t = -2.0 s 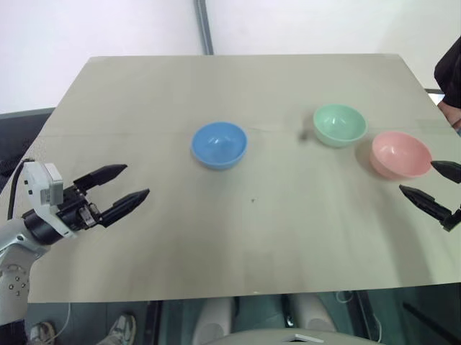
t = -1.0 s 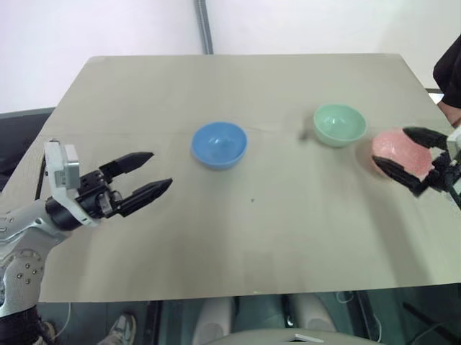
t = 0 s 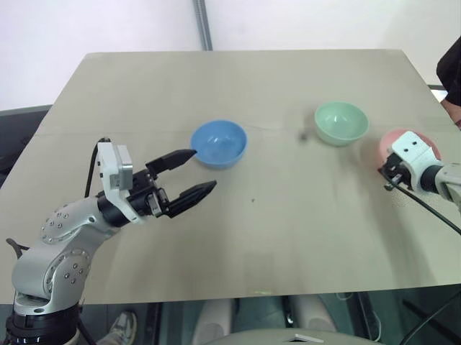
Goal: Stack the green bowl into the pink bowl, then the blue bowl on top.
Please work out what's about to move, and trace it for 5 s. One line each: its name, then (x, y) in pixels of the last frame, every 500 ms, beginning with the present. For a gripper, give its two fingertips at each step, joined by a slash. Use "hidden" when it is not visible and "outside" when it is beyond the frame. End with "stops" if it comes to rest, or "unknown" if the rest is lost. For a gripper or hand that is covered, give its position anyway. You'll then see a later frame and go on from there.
pink bowl: (409, 152) (314, 166) (275, 184) stops
green bowl: (341, 125) (341, 125) (341, 125) (341, 125) (338, 124) (327, 125) (313, 130) (289, 158) (276, 183) stops
left gripper: (197, 151)/(217, 181) (164, 168)/(181, 196) (159, 169)/(173, 201) (163, 165)/(177, 197) (174, 160)/(189, 192) (180, 157)/(195, 188) (184, 155)/(199, 186) (186, 154)/(201, 186) (182, 150)/(197, 181) (182, 129)/(193, 162) (206, 155)/(206, 168)
right gripper: (387, 162)/(378, 170) (309, 187)/(298, 196) (272, 201)/(267, 213) (276, 195)/(274, 217) (320, 138)/(310, 155) (321, 133)/(309, 146) (309, 148)/(297, 160) (286, 173)/(276, 189) (270, 168)/(268, 197) (284, 142)/(276, 169) (295, 145)/(286, 171)

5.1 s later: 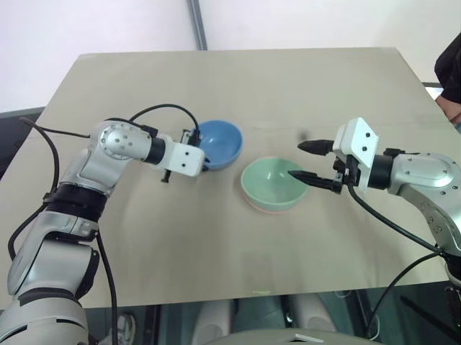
blue bowl: (215, 144) (210, 142) (210, 142) (210, 142) (210, 141) (221, 135) (244, 133) (258, 149) (272, 164) (277, 170) (277, 170)
left gripper: (210, 160)/(208, 169) (212, 156)/(211, 164) (218, 147)/(216, 160) (215, 141)/(207, 174) (210, 151)/(202, 173) (216, 153)/(216, 161) (233, 147)/(234, 158) (242, 134)/(241, 154) (251, 122)/(247, 150) (243, 127)/(246, 156) (215, 150)/(228, 171)
right gripper: (297, 146)/(287, 171) (300, 140)/(290, 166) (302, 135)/(291, 161) (303, 135)/(291, 161) (303, 136)/(292, 162) (318, 144)/(306, 173) (341, 155)/(325, 189) (345, 157)/(327, 191) (349, 159)/(328, 193) (344, 159)/(325, 193) (339, 161)/(321, 196)

